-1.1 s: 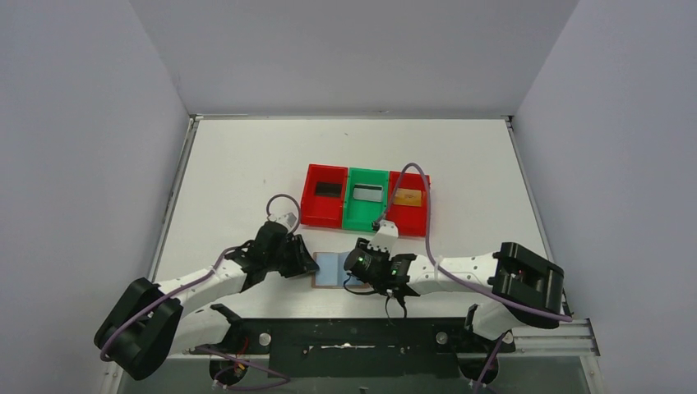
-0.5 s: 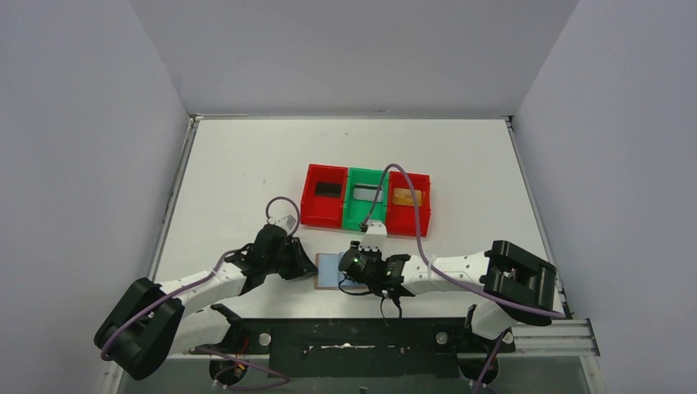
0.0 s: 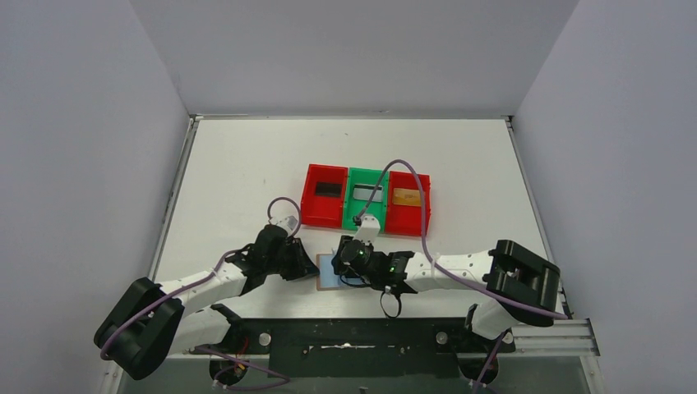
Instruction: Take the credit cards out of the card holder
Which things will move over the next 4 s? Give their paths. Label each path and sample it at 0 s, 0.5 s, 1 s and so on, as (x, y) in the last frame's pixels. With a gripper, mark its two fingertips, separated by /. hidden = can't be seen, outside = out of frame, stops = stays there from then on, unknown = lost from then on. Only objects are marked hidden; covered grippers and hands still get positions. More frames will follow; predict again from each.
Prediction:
left gripper: (319, 270)/(315, 274) (319, 270)/(315, 274) (319, 270)/(315, 274) (319, 270)/(315, 274) (320, 269)/(315, 273) (322, 261)/(314, 266) (321, 254)/(313, 259) (301, 234)/(300, 247) (252, 188)/(276, 221)
right gripper: (334, 268)/(342, 247) (322, 270)/(331, 246) (352, 271)/(360, 246) (349, 271)/(358, 249) (338, 268)/(351, 245) (351, 266)/(360, 241) (377, 258)/(391, 229) (374, 255)/(386, 225) (366, 234)/(375, 201)

